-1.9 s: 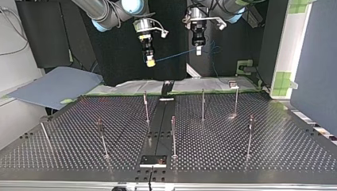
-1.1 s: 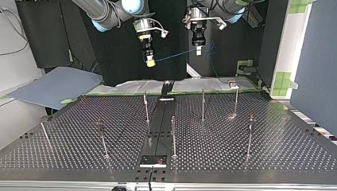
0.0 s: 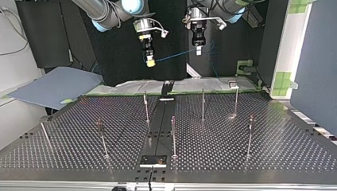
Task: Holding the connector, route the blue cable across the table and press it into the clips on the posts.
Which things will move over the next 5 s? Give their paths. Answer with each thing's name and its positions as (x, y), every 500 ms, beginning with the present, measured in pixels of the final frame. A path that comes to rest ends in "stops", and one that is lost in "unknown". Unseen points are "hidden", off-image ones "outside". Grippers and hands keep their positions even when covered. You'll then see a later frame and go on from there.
blue cable with connector: (196, 52) (196, 52) (196, 52) (196, 52) (197, 51) (197, 51) (197, 51) (198, 56) (199, 60) (202, 64) (209, 70)
robot's left gripper: (199, 54) (199, 54) (199, 54) (199, 54) (200, 53) (200, 53) (200, 53) (201, 50) (205, 56) (215, 69) (228, 80)
robot's right gripper: (152, 63) (152, 63) (152, 63) (152, 63) (153, 60) (153, 59) (153, 59) (153, 61) (160, 71) (162, 76) (169, 82)

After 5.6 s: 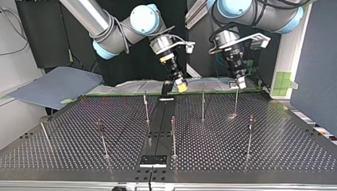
blue cable with connector: (219, 77) (224, 84) (229, 91) (233, 97) (237, 102) (240, 106) (241, 107) (241, 109) (240, 112) (238, 112) (237, 110)
robot's left gripper: (243, 87) (250, 91) (257, 104) (262, 110) (268, 117) (271, 121) (271, 123) (274, 131) (274, 137) (273, 135) (265, 118)
robot's right gripper: (183, 87) (188, 93) (194, 101) (199, 108) (202, 119) (205, 131) (209, 131) (208, 130) (201, 135) (198, 134) (199, 128)

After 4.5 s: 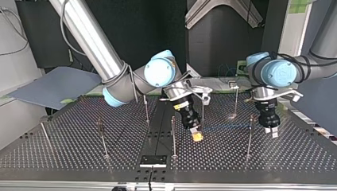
blue cable with connector: (238, 112) (237, 110) (233, 108) (231, 106) (229, 107) (228, 108) (227, 109) (225, 110) stops
robot's left gripper: (273, 135) (265, 118) (256, 109) (262, 107) (255, 102) (245, 101) (231, 114) (212, 113) (232, 120) (229, 129) (227, 137)
robot's right gripper: (198, 134) (199, 128) (192, 125) (186, 120) (183, 121) (180, 123) (177, 124) (174, 125) stops

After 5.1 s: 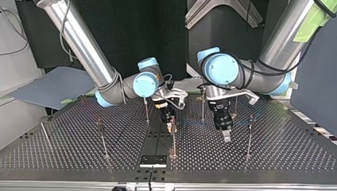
blue cable with connector: (225, 113) (225, 111) (225, 109) (225, 105) (226, 98) (227, 91) (227, 87) (226, 89) (226, 91) (226, 93) (225, 95)
robot's left gripper: (227, 137) (226, 135) (226, 125) (226, 115) (223, 104) (218, 87) (218, 83) (214, 88) (213, 93) (214, 97) (217, 104)
robot's right gripper: (174, 126) (173, 126) (173, 121) (172, 114) (174, 106) (175, 97) (173, 92) (169, 94) (166, 96) (164, 98) (162, 102)

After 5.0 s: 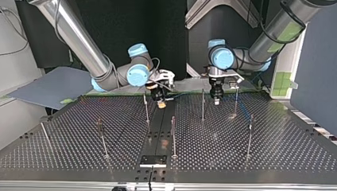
robot's left gripper: (217, 104) (220, 109) (223, 107) (220, 101) (215, 92) (203, 91) (185, 93) (184, 94) (185, 102) stops
robot's right gripper: (162, 102) (161, 111) (159, 112) (162, 111) (162, 108) (158, 109) (154, 111) stops

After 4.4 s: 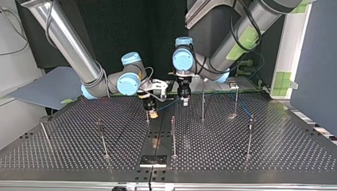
blue cable with connector: (222, 93) (221, 94) (221, 94) (219, 95) (215, 97) (212, 99) (211, 103) (213, 106) (212, 109) (209, 111) (208, 114)
robot's left gripper: (184, 102) (185, 102) (187, 103) (187, 106) (191, 110) (189, 114) (192, 123) (193, 125) (196, 131) (195, 134) (196, 143)
robot's right gripper: (155, 112) (154, 112) (154, 113) (148, 118) (142, 122) (134, 121) (132, 121) (138, 118) (136, 123) (132, 128) (128, 133)

